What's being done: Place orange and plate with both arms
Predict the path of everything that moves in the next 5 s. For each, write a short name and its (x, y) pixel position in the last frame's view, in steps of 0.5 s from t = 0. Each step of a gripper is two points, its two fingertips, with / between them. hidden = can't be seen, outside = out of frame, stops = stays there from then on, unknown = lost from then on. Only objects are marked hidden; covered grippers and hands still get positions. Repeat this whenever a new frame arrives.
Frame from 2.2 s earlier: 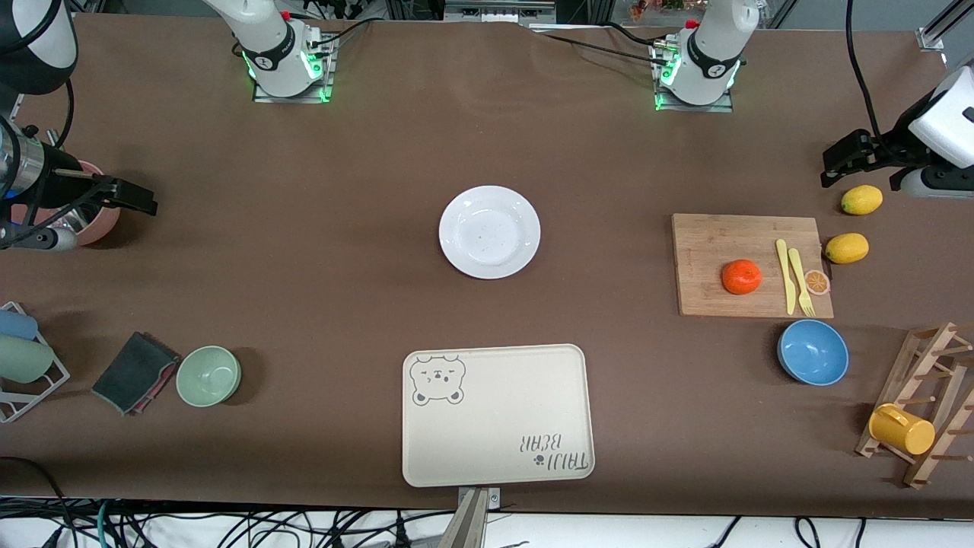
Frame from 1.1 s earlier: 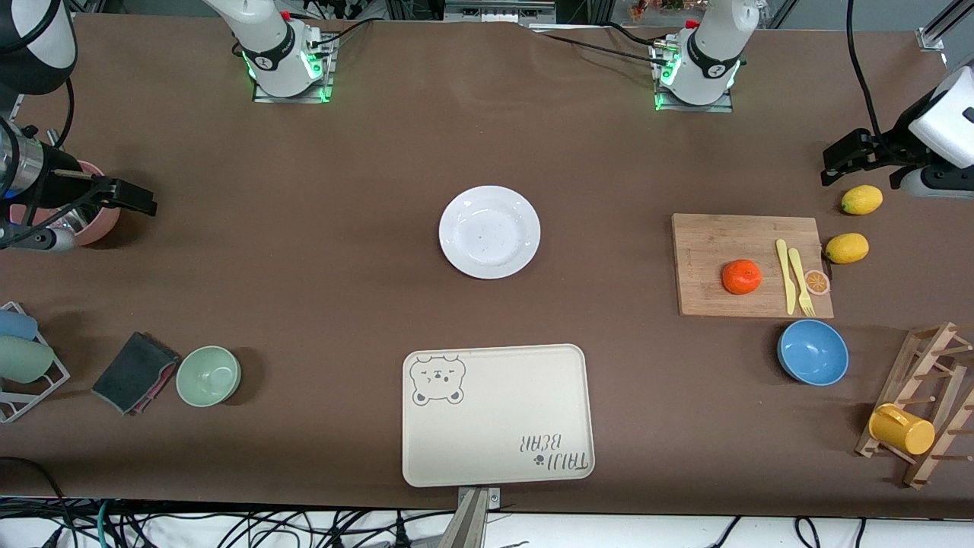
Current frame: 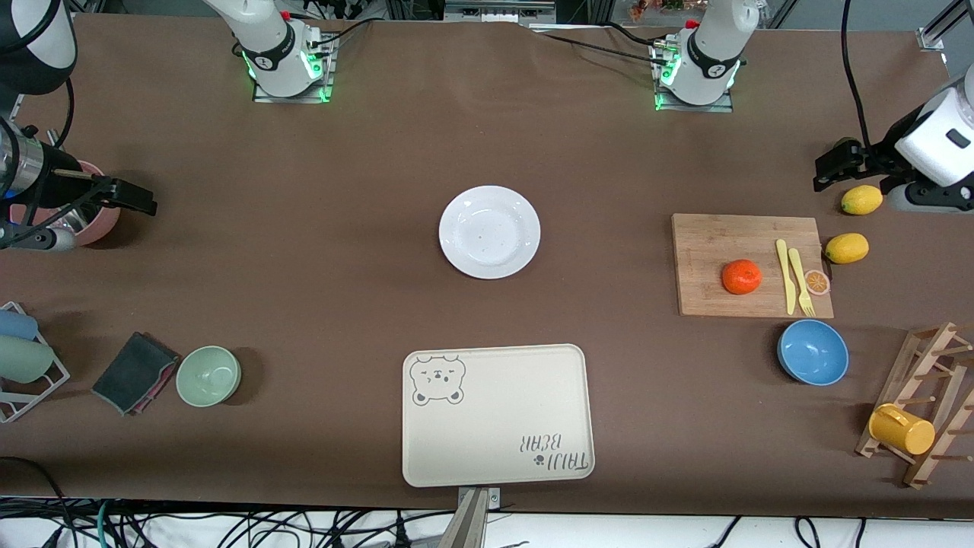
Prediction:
orange: (741, 277) (741, 277) (741, 277) (741, 277) (740, 277) (737, 281) (674, 283) hidden hidden hidden (499, 236)
robot's left gripper: (818, 185)/(879, 188) (795, 205)/(851, 208) (753, 270)/(799, 272) (735, 284)/(776, 286) (720, 276)/(758, 280) (721, 276)/(753, 279) (668, 283)/(703, 286) (544, 259)/(578, 253) (482, 239)/(513, 229) (479, 240)/(516, 228) (543, 244)/(587, 235)
robot's right gripper: (95, 204)/(151, 209) (95, 204)/(151, 209) (95, 204)/(151, 209) (95, 203)/(151, 209) (95, 203)/(151, 209) (95, 203)/(151, 209) (95, 203)/(151, 209) (95, 203)/(151, 209) (95, 203)/(151, 209) (96, 203)/(152, 209) (143, 213)/(194, 214)

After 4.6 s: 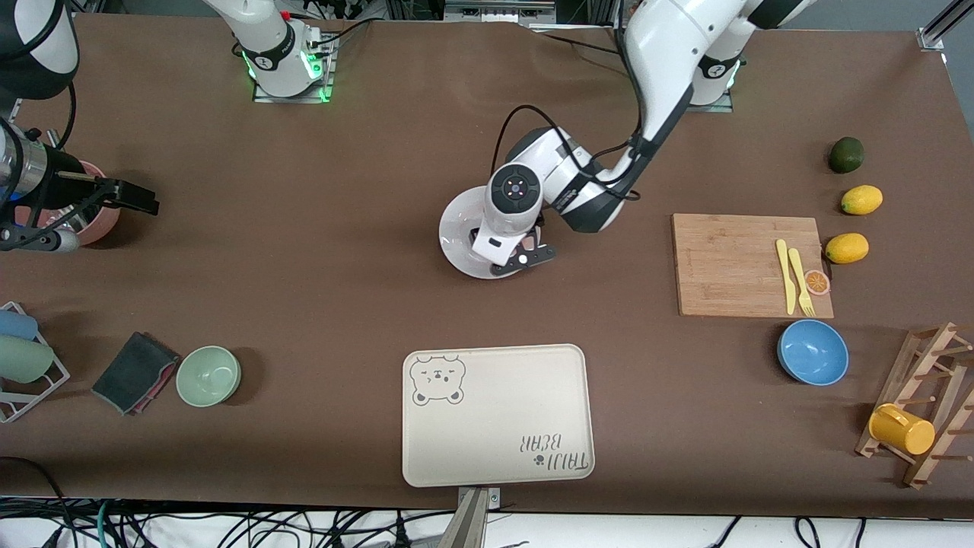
robot's left gripper: (487, 240)/(525, 228) (572, 245)/(619, 239) (707, 224)/(763, 229) (820, 193)/(878, 196) (791, 178)/(849, 184) (799, 184)/(857, 190) stops
robot's right gripper: (98, 203)/(154, 209) (190, 218)/(235, 217) (296, 232)/(330, 232) (368, 209)/(399, 210) (397, 214)/(426, 218) (413, 220)/(441, 224) (425, 232)/(453, 232) (422, 230)/(449, 226) (424, 235)/(451, 230) (436, 239)/(456, 235) (450, 237)/(451, 236)

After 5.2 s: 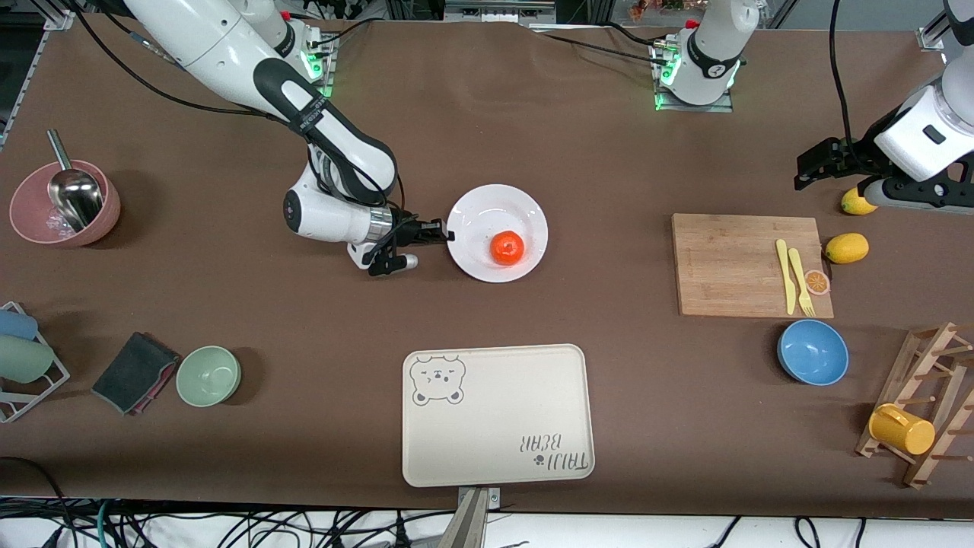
orange: (507, 248) (503, 266) (481, 311) (456, 366) (449, 408) (461, 421) (475, 427) (490, 419) (496, 417) stops
white plate: (496, 233) (492, 249) (470, 293) (447, 346) (442, 388) (455, 400) (468, 406) (484, 400) (490, 398) stops
robot's right gripper: (450, 237)/(452, 237) (446, 250)/(448, 249) (419, 287)/(420, 287) (393, 336)/(393, 336) (386, 374)/(387, 374) (404, 382)/(405, 383) (420, 388)/(421, 388) (436, 383)/(437, 383) (450, 379)/(451, 379) (446, 381)/(450, 382) (425, 391)/(443, 391)

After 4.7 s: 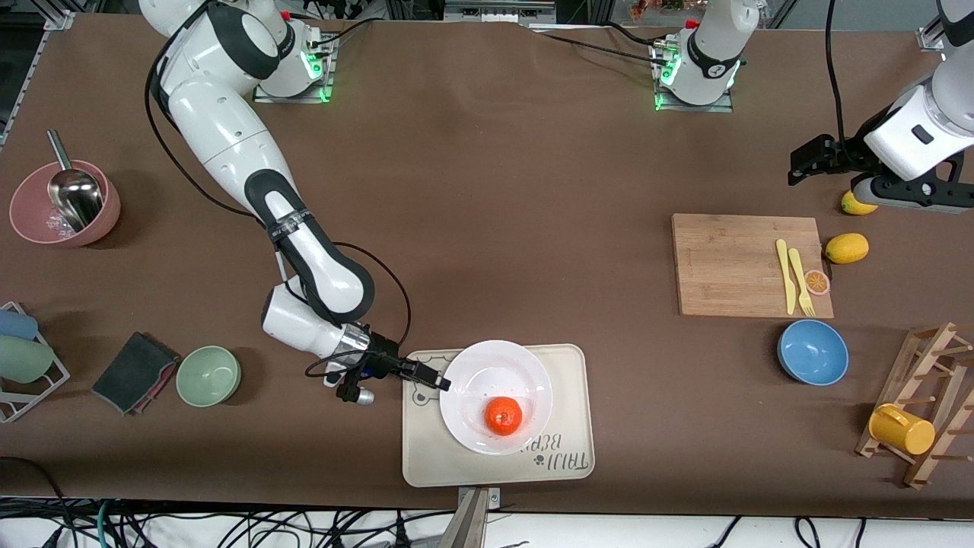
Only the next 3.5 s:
robot's right gripper: (438, 384)/(448, 386) (408, 402)/(429, 401) (368, 389)/(395, 379) (277, 330)/(316, 318) (195, 262)/(245, 250) (144, 205)/(198, 199) (99, 184)/(155, 182) (89, 185)/(147, 183)

